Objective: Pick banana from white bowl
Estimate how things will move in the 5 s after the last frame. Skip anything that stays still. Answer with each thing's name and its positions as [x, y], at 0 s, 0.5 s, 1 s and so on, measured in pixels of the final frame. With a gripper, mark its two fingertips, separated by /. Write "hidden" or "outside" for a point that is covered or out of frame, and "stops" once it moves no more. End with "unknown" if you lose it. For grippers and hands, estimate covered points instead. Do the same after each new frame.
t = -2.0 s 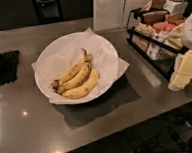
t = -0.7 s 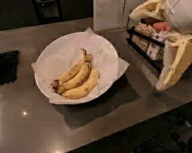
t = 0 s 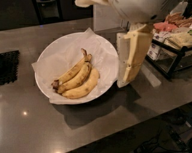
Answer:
robot gripper with cream fingers: [121, 85]/[77, 3] [103, 83]/[76, 17] [98, 84]/[81, 32] [93, 85]/[79, 40] [85, 85]/[70, 40] [81, 78]/[71, 51] [76, 69]/[73, 66] [79, 68]/[75, 61] [83, 71]/[77, 51] [83, 71]/[77, 51] [84, 71]/[77, 47]

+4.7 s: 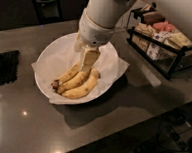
robot gripper with cream fingers: [83, 71]/[77, 51] [84, 72]/[77, 45] [85, 69]/[77, 40] [87, 67]/[79, 39] [88, 71]/[81, 44] [89, 73]/[83, 47] [90, 70]/[84, 46] [90, 62]/[84, 38] [91, 65]/[85, 41] [92, 70]/[86, 46] [92, 75]/[86, 51]

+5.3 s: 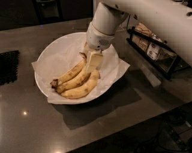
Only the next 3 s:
brown-spotted banana with long stem: [78, 79] [78, 79] [78, 79] [83, 72] [87, 65] [85, 58] [83, 50]
robot gripper with cream fingers: [89, 72]/[86, 58] [88, 66]/[86, 62] [88, 65]/[86, 61] [87, 58]/[85, 54] [87, 50]/[84, 45] [84, 37]/[80, 31] [80, 24]/[76, 16]

